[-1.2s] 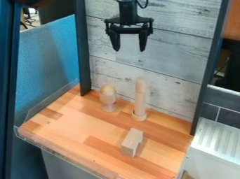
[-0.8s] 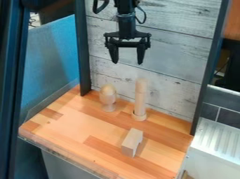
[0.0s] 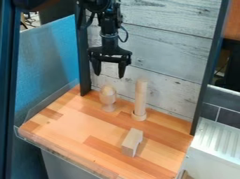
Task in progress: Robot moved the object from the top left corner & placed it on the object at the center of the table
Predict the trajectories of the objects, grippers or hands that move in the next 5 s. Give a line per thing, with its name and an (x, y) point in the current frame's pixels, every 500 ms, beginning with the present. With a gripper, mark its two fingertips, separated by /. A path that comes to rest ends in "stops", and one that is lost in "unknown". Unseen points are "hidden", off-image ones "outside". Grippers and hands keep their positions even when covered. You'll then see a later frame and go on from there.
wooden egg in egg cup: (108, 98) (108, 98) (107, 97) (107, 97) (106, 97) (107, 99) (105, 90) (106, 84) (125, 96) (132, 109) (133, 125)
black robot gripper: (97, 75)/(121, 78) (99, 82)/(121, 85) (97, 86)/(119, 89) (95, 91)/(116, 93) (94, 94)/(115, 96) (95, 97)/(116, 99) (92, 88)/(115, 90) (93, 81)/(117, 84) (112, 91)/(134, 99) (120, 102)/(139, 112) (121, 118)/(139, 130)

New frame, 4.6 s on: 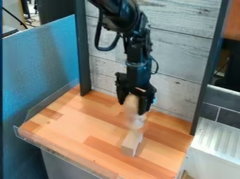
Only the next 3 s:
wooden egg in egg cup: (134, 111) (133, 128) (134, 132) (134, 123) (132, 124) (131, 126) (131, 127)
black robot gripper: (121, 105)/(141, 115) (121, 121)/(139, 133) (122, 124)/(141, 136) (123, 117)/(141, 128) (121, 116)/(139, 128) (119, 119)/(137, 131) (120, 119)/(138, 131)

